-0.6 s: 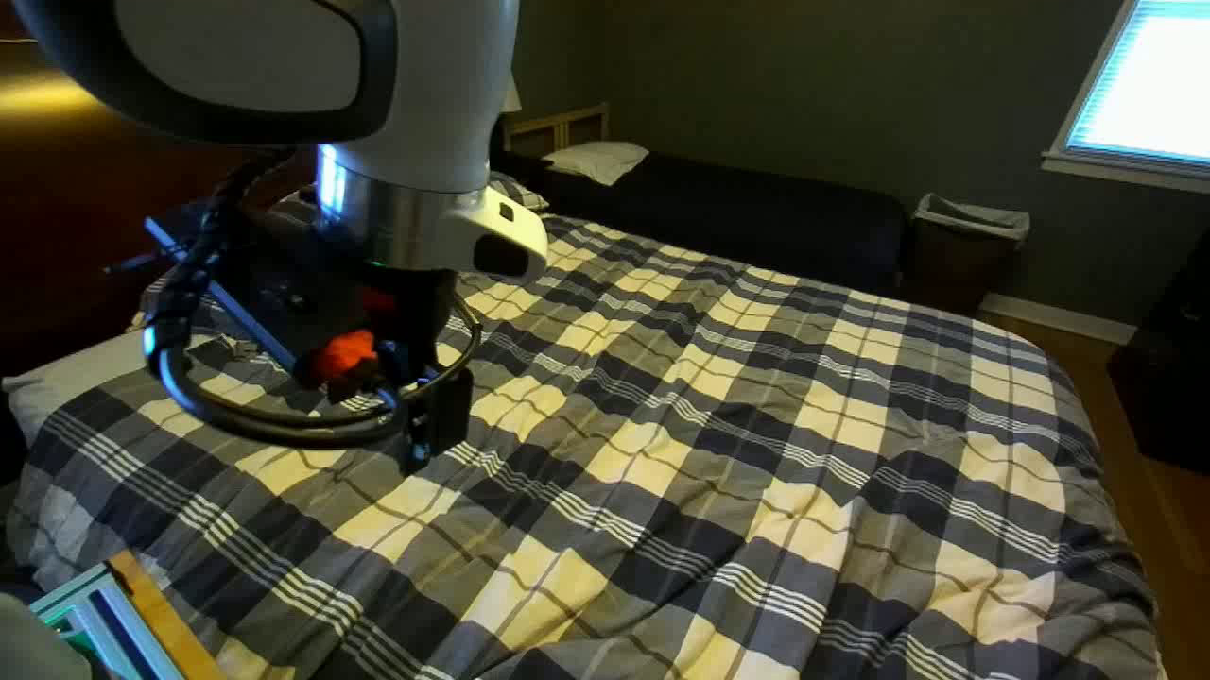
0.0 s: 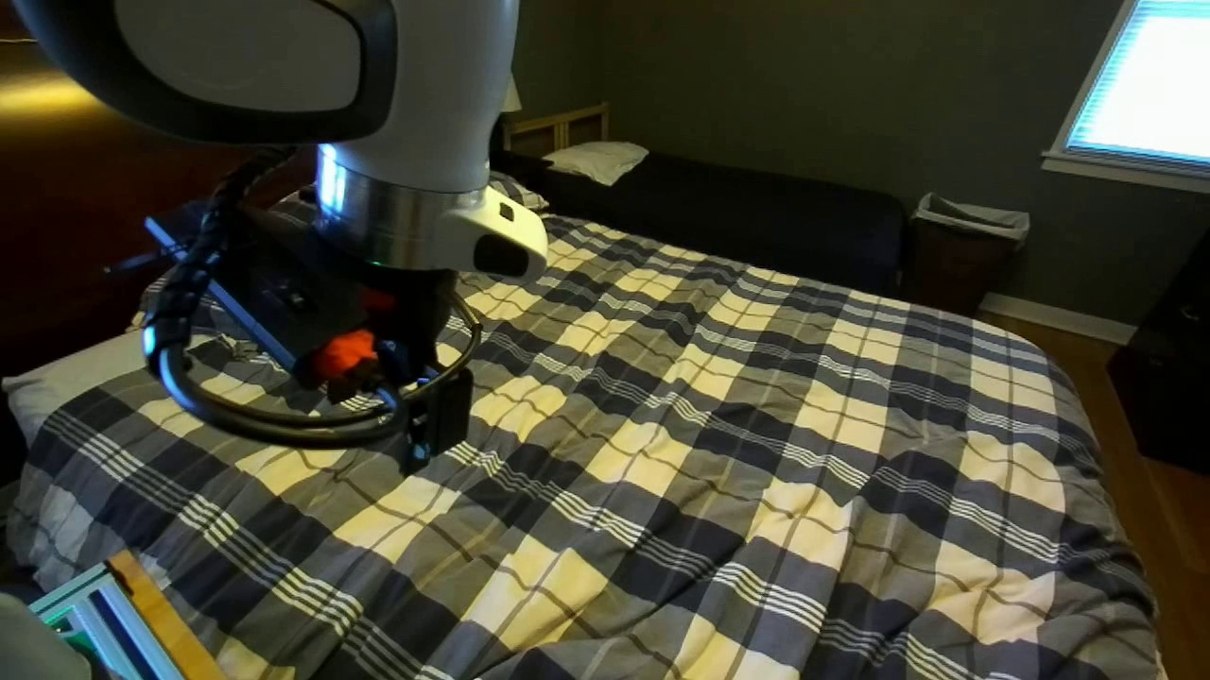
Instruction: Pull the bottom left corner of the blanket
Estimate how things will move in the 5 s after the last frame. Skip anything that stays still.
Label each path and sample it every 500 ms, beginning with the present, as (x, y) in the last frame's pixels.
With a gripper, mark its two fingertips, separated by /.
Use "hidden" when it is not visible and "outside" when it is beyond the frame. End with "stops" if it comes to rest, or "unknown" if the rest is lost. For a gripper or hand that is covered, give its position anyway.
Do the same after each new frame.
gripper: (414, 470)/(346, 405) (456, 491)/(400, 424) (576, 595)/(520, 509) (606, 656)/(555, 558) outside/(580, 626) outside outside outside outside outside outside

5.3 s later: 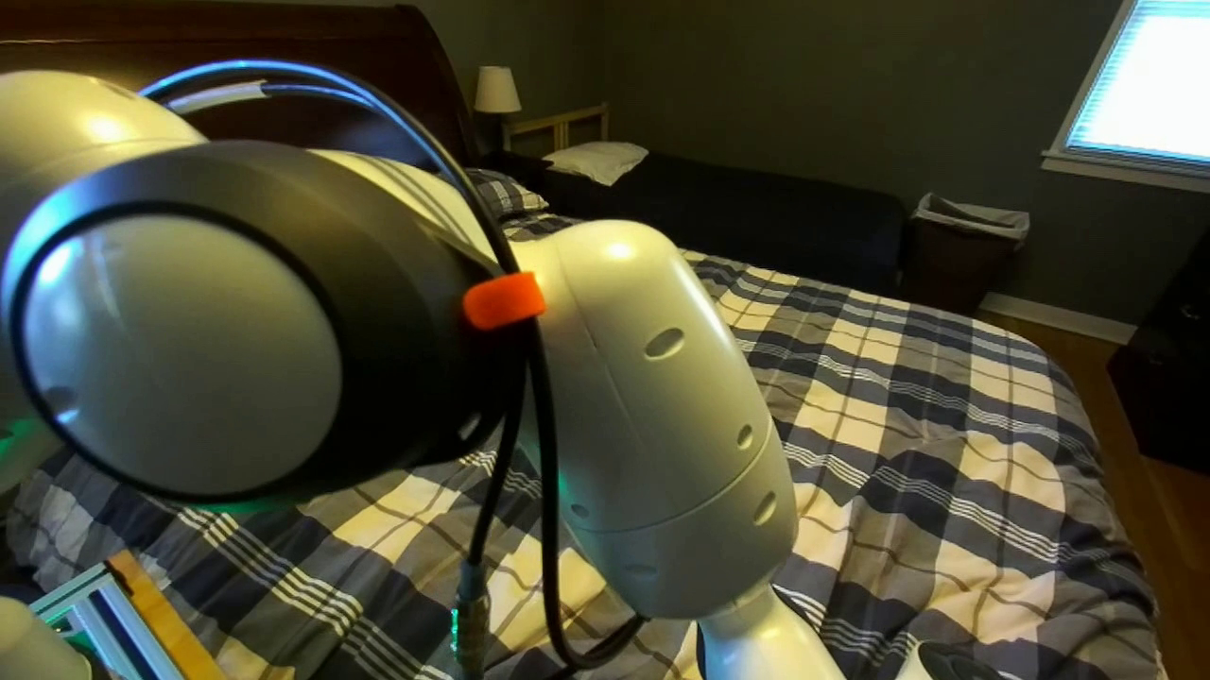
gripper: outside outside outside outside (777, 590)/(774, 588) (740, 496)/(738, 496) (713, 465)/(711, 464) (695, 454)/(685, 453) (708, 444)/(657, 441) (722, 501)/(642, 487) (701, 527)/(624, 491)

